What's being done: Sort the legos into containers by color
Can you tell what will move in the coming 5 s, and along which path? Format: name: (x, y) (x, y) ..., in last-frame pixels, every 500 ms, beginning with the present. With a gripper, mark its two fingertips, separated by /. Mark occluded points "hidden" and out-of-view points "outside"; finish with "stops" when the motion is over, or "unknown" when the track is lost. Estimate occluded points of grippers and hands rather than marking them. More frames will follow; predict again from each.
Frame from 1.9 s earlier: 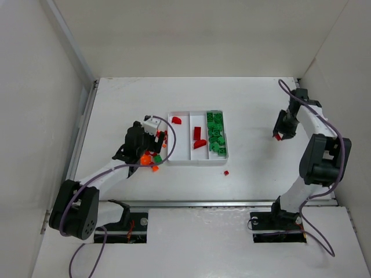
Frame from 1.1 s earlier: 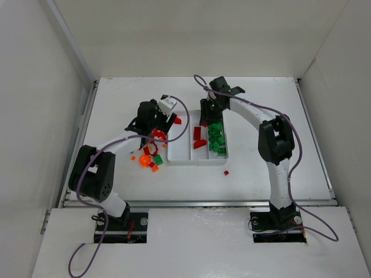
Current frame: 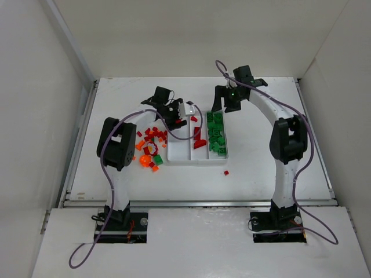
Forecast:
red rounded lego: (178, 121) (179, 124) (188, 118) (198, 123) stops
tiny red lego: (226, 173) (226, 173) (226, 173) (226, 173) (226, 173) (226, 173) (226, 173) hidden hidden hidden (197, 120)
robot's left gripper: (179, 114)/(181, 127) (178, 123)/(179, 126) (188, 115)/(189, 118) (197, 116)/(200, 127) (181, 98)/(192, 114) (141, 115)/(161, 123) (134, 117)/(155, 123) (131, 120)/(152, 125) (125, 132)/(147, 132) (130, 134)/(148, 137) (139, 137)/(149, 150)
robot's right gripper: (212, 111)/(224, 112) (213, 117)/(226, 117) (217, 117)/(230, 118) (228, 110)/(242, 113) (231, 129)/(247, 130) (223, 169)/(235, 167) (222, 174)/(230, 172) (222, 172)/(225, 172) (193, 120)/(195, 120) (200, 116)/(203, 115) (190, 118)/(204, 114)

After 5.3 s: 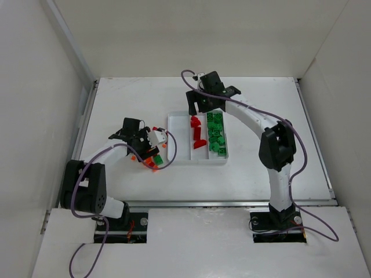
red lego with flower print: hidden (151, 149) (154, 133) (159, 119) (165, 111) (170, 114) (186, 112) (201, 120) (201, 125) hidden (201, 128)
red square lego: hidden hidden hidden (161, 134) (161, 134) (161, 134) (161, 134) (162, 134) (170, 134) (189, 138) (202, 152)
robot's left gripper: (143, 143)/(148, 155) (146, 148)/(148, 154) (144, 142)/(147, 148) (153, 117)/(156, 123) (159, 113)/(163, 119) (160, 116)/(164, 122) (156, 128)/(160, 133) (155, 129)/(159, 134) (156, 130)/(160, 135) (190, 135)/(192, 141) (198, 138)/(200, 151)
robot's right gripper: (190, 113)/(204, 109) (190, 114)/(204, 110) (192, 114)/(206, 109) (169, 110)/(180, 101) (161, 120)/(169, 113) (166, 118)/(169, 116) (189, 108)/(194, 107) (199, 126)/(206, 126) (198, 124)/(211, 123) (217, 109)/(231, 110) (222, 117)/(236, 118)

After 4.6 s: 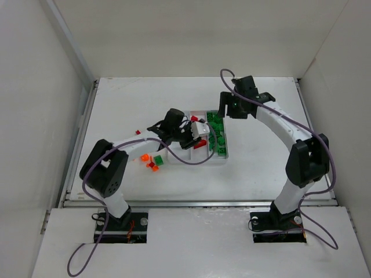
red square lego: (197, 141) (203, 155) stops
robot's left gripper: (196, 137)/(197, 143) (198, 138)/(200, 152) (146, 115)/(154, 118) (126, 136)/(134, 136) (132, 127)/(139, 129) (135, 120)/(139, 127) (145, 131)/(142, 137) (140, 129)/(136, 136) (132, 136)/(128, 145) (132, 137)/(131, 140) (159, 108)/(158, 111)
robot's right gripper: (218, 116)/(232, 117) (222, 117)/(236, 118) (192, 115)/(207, 110) (162, 129)/(174, 121) (177, 125)/(190, 118) (199, 114)/(213, 111) (206, 111)/(222, 107) (208, 108)/(223, 104) (207, 109)/(222, 105) (207, 111)/(222, 107) (221, 107)/(237, 106)

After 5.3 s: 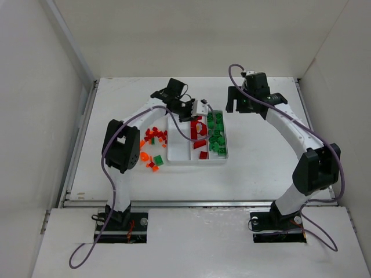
long orange lego: (139, 145) hidden (139, 145) (139, 145) (139, 145) (138, 144) (137, 144) (139, 139) (154, 110) hidden hidden
tiny orange lego: (143, 142) hidden (143, 142) hidden hidden hidden hidden hidden (157, 108) hidden hidden
robot's left gripper: (197, 117)/(197, 120) (200, 128)/(199, 135) (186, 119)/(186, 126) (143, 131)/(147, 137) (139, 136)/(143, 142) (139, 141)/(140, 143) (134, 141)/(138, 145) (138, 140)/(139, 141) (157, 108)/(158, 111) (174, 101)/(175, 104) (174, 98)/(176, 101)
robot's right gripper: (227, 108)/(244, 108) (233, 110)/(250, 110) (230, 111)/(247, 110) (213, 110)/(230, 107) (209, 110)/(225, 107) (208, 114)/(224, 111) (207, 115)/(224, 113) (207, 116)/(224, 112) (180, 110)/(190, 98) (171, 100)/(178, 96) (173, 99)/(175, 98)

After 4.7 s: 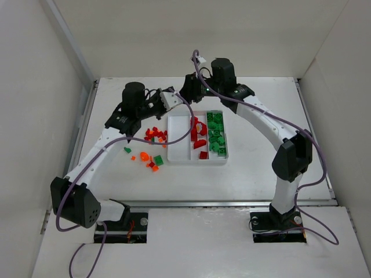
robot's left gripper: (174, 100)/(176, 103) (174, 98)/(176, 101) (176, 100)/(181, 110) (175, 100)/(177, 103) (175, 107)/(177, 110) (163, 123)/(165, 125) (160, 126)/(162, 128) (162, 125)/(164, 127) (154, 91)/(157, 91) stops
robot's right gripper: (173, 99)/(177, 97) (173, 99)/(174, 98) (173, 101)/(175, 100) (173, 101)/(175, 100) (176, 106)/(178, 106) (185, 99)/(187, 99) (180, 106)/(182, 106) (173, 131)/(184, 127) (169, 111)/(179, 105) (158, 99)/(166, 97) (156, 98)/(161, 97)

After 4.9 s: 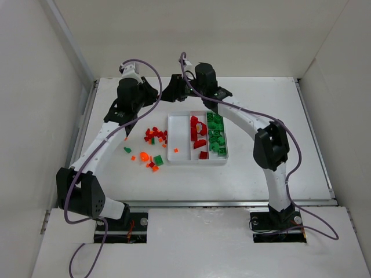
robot's left gripper: (154, 92)/(157, 91) (156, 90)/(159, 89) (156, 88)/(159, 87) (159, 84)/(161, 83) (159, 82)/(161, 81) (160, 84)/(162, 83) (159, 87)/(161, 86) (158, 88)/(160, 86) (156, 87)/(158, 86) (156, 89)/(158, 87) (155, 86)/(157, 84)
robot's right gripper: (157, 98)/(162, 97) (157, 98)/(160, 97) (156, 96)/(160, 96) (161, 91)/(164, 90) (161, 88)/(164, 87) (158, 80)/(162, 79) (159, 87)/(163, 86) (160, 89)/(164, 88) (162, 91)/(166, 91) (158, 88)/(163, 87) (158, 88)/(163, 88)

